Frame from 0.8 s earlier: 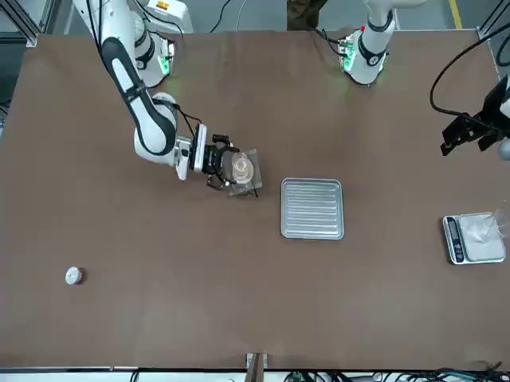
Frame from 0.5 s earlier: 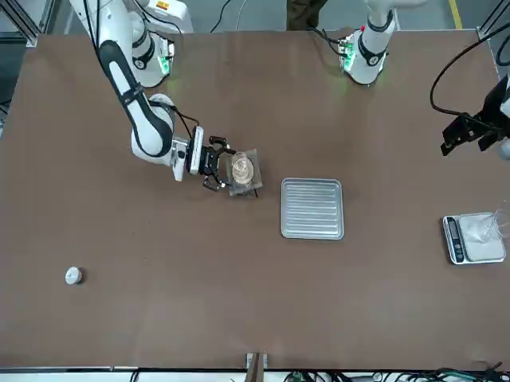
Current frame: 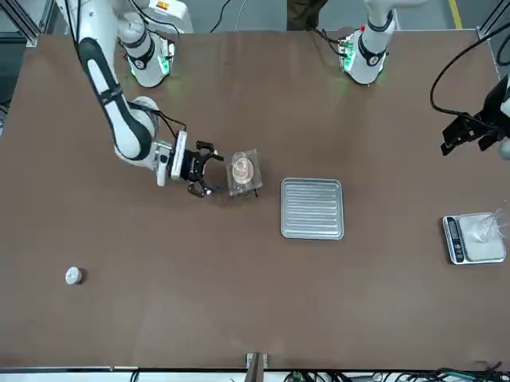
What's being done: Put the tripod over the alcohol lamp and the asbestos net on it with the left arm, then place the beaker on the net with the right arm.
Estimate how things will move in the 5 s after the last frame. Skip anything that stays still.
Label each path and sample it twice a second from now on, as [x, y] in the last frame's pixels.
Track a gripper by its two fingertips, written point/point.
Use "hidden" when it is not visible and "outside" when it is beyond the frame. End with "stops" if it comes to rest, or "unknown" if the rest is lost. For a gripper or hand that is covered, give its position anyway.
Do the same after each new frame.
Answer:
left gripper: [224, 159]/[216, 192] [199, 173]/[190, 207] [166, 205]/[151, 241] [141, 232]/[120, 265] [127, 252]/[100, 270] [117, 257]/[90, 266] [122, 254]/[95, 258] [105, 251]/[77, 252] [88, 219]/[58, 219] [84, 180]/[50, 180] [84, 158]/[50, 158]

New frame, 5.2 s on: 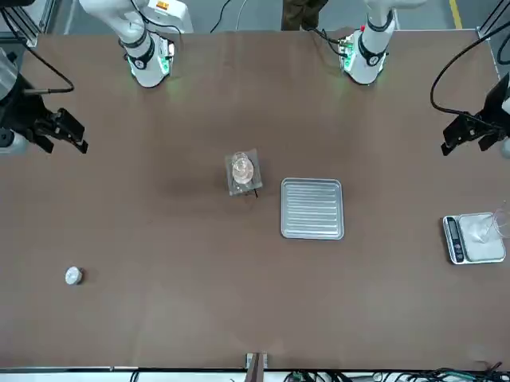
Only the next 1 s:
left gripper: [85, 153]/[50, 153] [85, 162]/[50, 162] [85, 163]/[50, 162]

